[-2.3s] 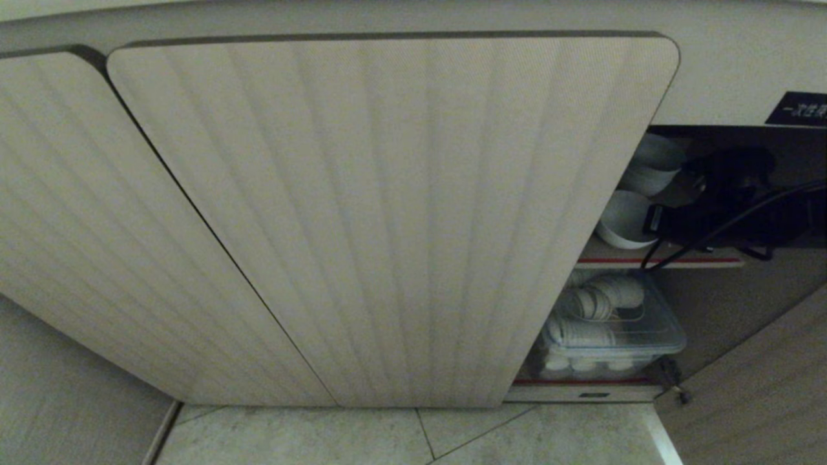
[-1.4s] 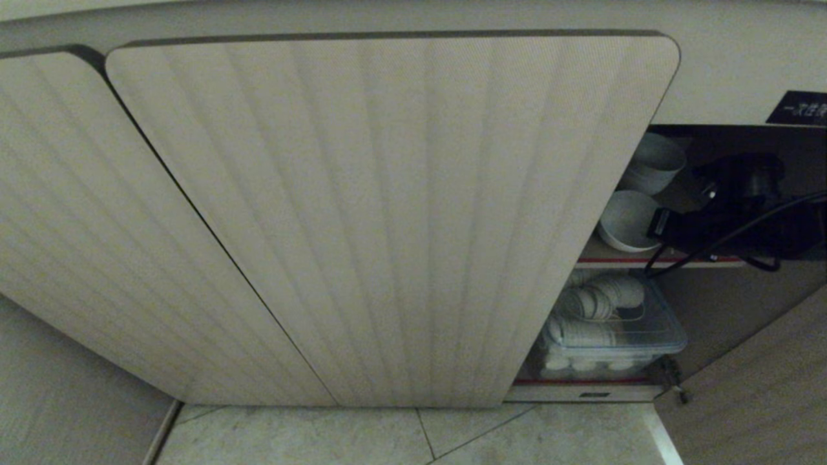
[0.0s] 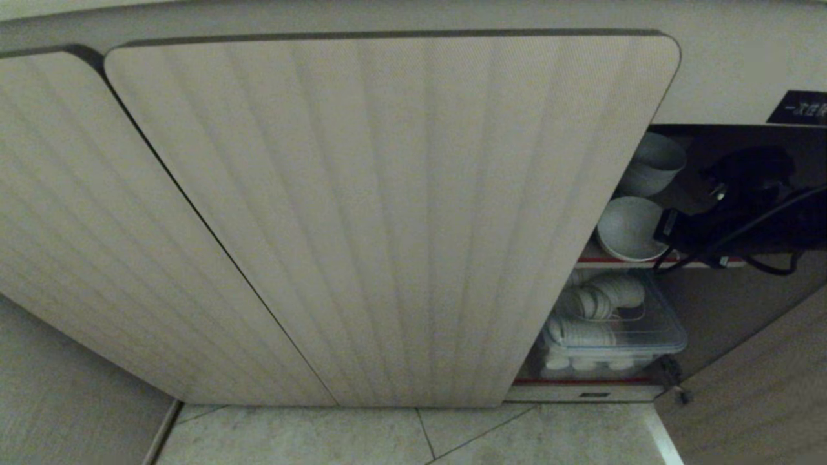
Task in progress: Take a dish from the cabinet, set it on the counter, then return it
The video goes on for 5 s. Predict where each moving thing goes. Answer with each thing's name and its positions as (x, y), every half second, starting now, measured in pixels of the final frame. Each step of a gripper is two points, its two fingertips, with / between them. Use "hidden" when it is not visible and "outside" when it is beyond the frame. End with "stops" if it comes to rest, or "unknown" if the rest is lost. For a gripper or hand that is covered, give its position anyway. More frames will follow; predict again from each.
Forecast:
white bowl: (632, 229) (637, 240) (641, 252) (647, 266) (661, 292) (674, 319) (693, 364) (712, 404) (733, 433) (751, 462) (756, 464)
robot's right gripper: (653, 244)/(657, 246) (653, 251)/(658, 253) (658, 261)/(663, 263) (667, 283)/(672, 285) (680, 306)/(686, 309) (695, 333)/(701, 335) (712, 369)/(718, 371) (731, 415)/(738, 417) (756, 440)/(762, 441) outside outside

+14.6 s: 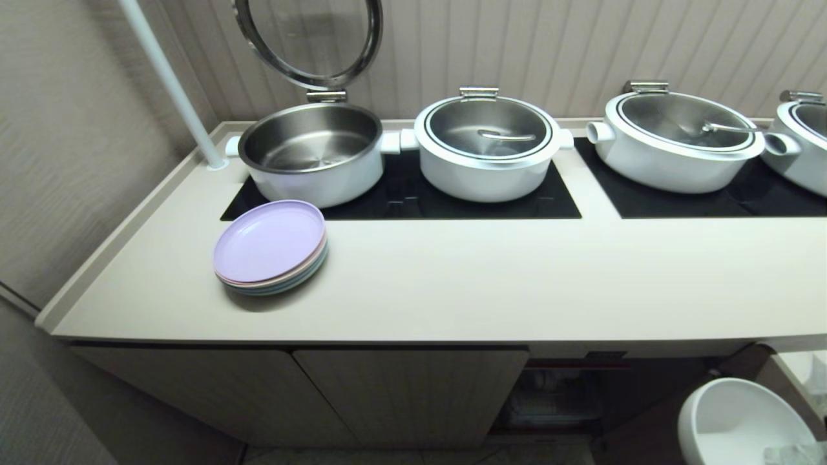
white bowl: (748, 446) (727, 388) (700, 336) (664, 301) (623, 274) (610, 266) (608, 271) (608, 273) (608, 274) stops
robot's right gripper: (775, 459)/(782, 461) (750, 402)/(756, 404) (726, 352)/(733, 355) (681, 317)/(687, 320) (641, 292)/(646, 296) (629, 285)/(634, 288) (626, 290)/(631, 293) (626, 293)/(631, 296) (628, 294)/(633, 297) (630, 294)/(635, 297) (622, 290)/(644, 303)

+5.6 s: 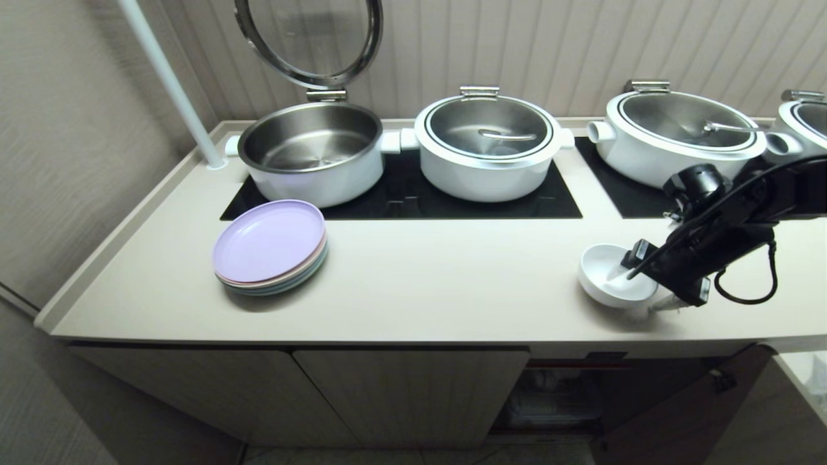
robot's right gripper: (611, 281)/(656, 308) (611, 273)/(663, 304) (616, 266)/(672, 299) (631, 262)/(692, 293) (646, 264)/(711, 288) (680, 259)/(713, 268) (726, 244)/(729, 244) (769, 265)/(772, 265) (822, 363)/(825, 362) outside outside

